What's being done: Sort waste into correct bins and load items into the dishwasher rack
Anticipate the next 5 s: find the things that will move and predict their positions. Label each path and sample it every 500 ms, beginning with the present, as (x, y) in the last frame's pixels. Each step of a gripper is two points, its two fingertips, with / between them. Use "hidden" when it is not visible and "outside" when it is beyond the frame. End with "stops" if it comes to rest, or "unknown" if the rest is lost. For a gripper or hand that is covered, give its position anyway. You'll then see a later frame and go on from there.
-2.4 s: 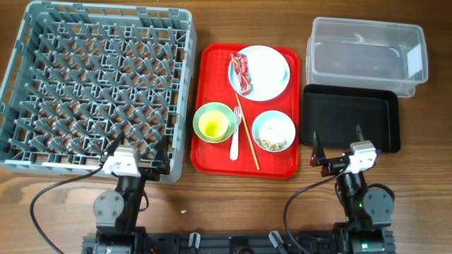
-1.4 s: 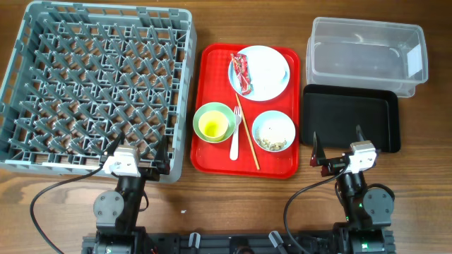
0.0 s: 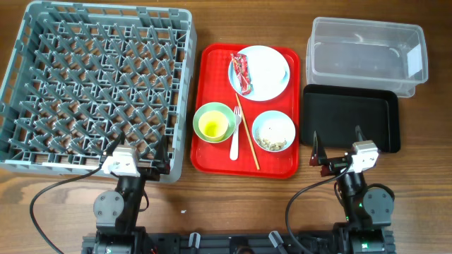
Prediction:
robot's left gripper: (125, 133)/(162, 136) (124, 130)/(161, 131) (125, 122)/(162, 119) (127, 124)/(163, 121) stops
robot's right gripper: (317, 132)/(355, 127) (318, 121)/(356, 117) (310, 96)/(346, 94) (307, 83)/(342, 82) (288, 81)/(322, 78) (272, 29)/(305, 31) (262, 66)/(285, 73) (263, 79)/(270, 81) (286, 62)/(287, 62) (345, 23)/(371, 38) (262, 38)/(290, 37)

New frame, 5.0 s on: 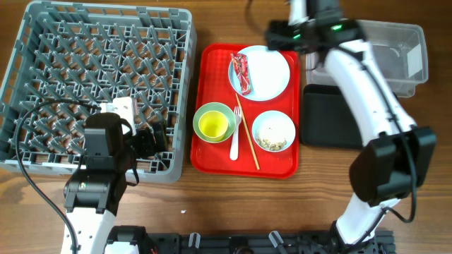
red snack wrapper: (242, 73) (242, 73) (244, 72) (261, 57) (328, 55) (344, 56) stops
light blue bowl: (273, 131) (273, 131) (273, 131) (273, 131) (273, 131) (273, 131) (273, 131) (273, 131) (273, 131) (273, 129) (275, 120)
rice and food scraps: (273, 136) (273, 136) (273, 136) (273, 136) (273, 136) (273, 136) (273, 136) (273, 136) (273, 136) (273, 134) (275, 124)
robot's right gripper: (262, 38)/(290, 37) (234, 68)/(257, 65) (240, 79)/(252, 78) (258, 73)/(258, 73) (336, 39)/(348, 46) (320, 38)/(348, 52) (318, 81)/(346, 91) (258, 116)/(287, 117) (243, 121)/(263, 125) (251, 125)/(254, 126) (254, 116)/(255, 116)

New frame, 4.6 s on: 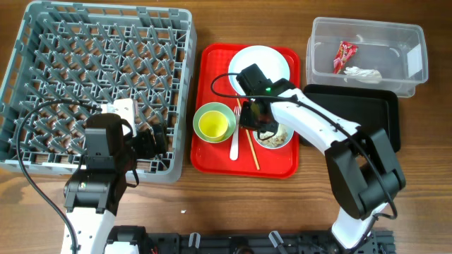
light blue bowl: (273, 129) (276, 117) (301, 103) (316, 108) (330, 109) (340, 102) (341, 98) (331, 106) (328, 90) (324, 90) (301, 67)
rice and food scraps: (273, 134) (276, 122) (304, 108) (322, 118) (332, 129) (338, 130) stops
robot's right gripper: (253, 126)/(253, 126) (258, 110)/(258, 110) (292, 87)/(292, 87) (311, 100)/(311, 100) (337, 97)/(337, 98) (352, 85)/(352, 85) (356, 79)/(356, 79) (339, 88)/(339, 88) (334, 80)/(334, 80) (329, 80)/(329, 80) (297, 62)/(297, 62)

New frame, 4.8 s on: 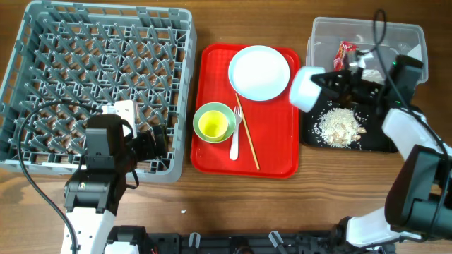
light blue bowl: (306, 89) (293, 34) (291, 25) (275, 46) (259, 67) (256, 74) stops
yellow cup: (213, 124) (213, 124) (213, 124) (213, 124) (213, 124) (213, 124) (213, 124) (213, 124) (213, 124) (215, 124) (232, 88)
robot's left gripper: (128, 131)/(164, 128) (128, 131)/(164, 128) (128, 131)/(164, 128) (128, 131)/(164, 128) (128, 131)/(164, 128) (128, 131)/(164, 128) (128, 131)/(164, 128) (128, 131)/(164, 128) (128, 131)/(164, 128) (128, 131)/(164, 128) (141, 123)/(175, 123)
robot's right gripper: (309, 78)/(309, 78) (298, 28)/(298, 28) (289, 16)/(289, 16) (259, 38)/(260, 38) (251, 72)/(251, 72) (243, 92)/(257, 88) (236, 79)/(253, 74) (219, 118)/(235, 114) (222, 124)/(227, 123) (224, 124)/(225, 124) (247, 87)/(248, 87)

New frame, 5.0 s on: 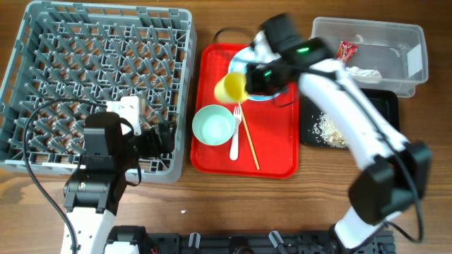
yellow cup: (232, 88) (220, 85) (207, 88) (201, 95) (201, 95) (202, 93) (190, 92) (163, 101) (145, 115) (137, 127) (137, 132)
robot's left gripper: (141, 123)/(175, 123) (177, 89)/(200, 101) (191, 85)/(207, 108) (195, 88)/(207, 110) (195, 87)/(206, 109) (196, 90)/(205, 108) (183, 94)/(192, 102) (157, 111)/(166, 110) (125, 126)/(138, 122) (126, 136)/(139, 132) (118, 134)/(151, 124)
robot's right gripper: (247, 87)/(248, 87) (234, 82)/(234, 82) (217, 94)/(217, 94) (214, 97)/(214, 97) (214, 97)/(214, 97) (213, 97)/(214, 97) (220, 91)/(227, 93) (276, 90)/(288, 93) (332, 81)/(359, 91) stops

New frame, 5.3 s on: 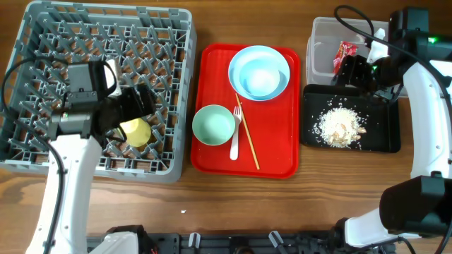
robot's left gripper: (119, 107)/(153, 97) (188, 106)/(221, 111) (220, 124)/(243, 131) (233, 132)/(233, 132) (236, 118)/(236, 118) (215, 94)/(215, 94) (233, 111)/(233, 111) (235, 115)/(237, 116) (230, 128)/(240, 133) (234, 134)/(234, 134) (238, 125)/(238, 125)

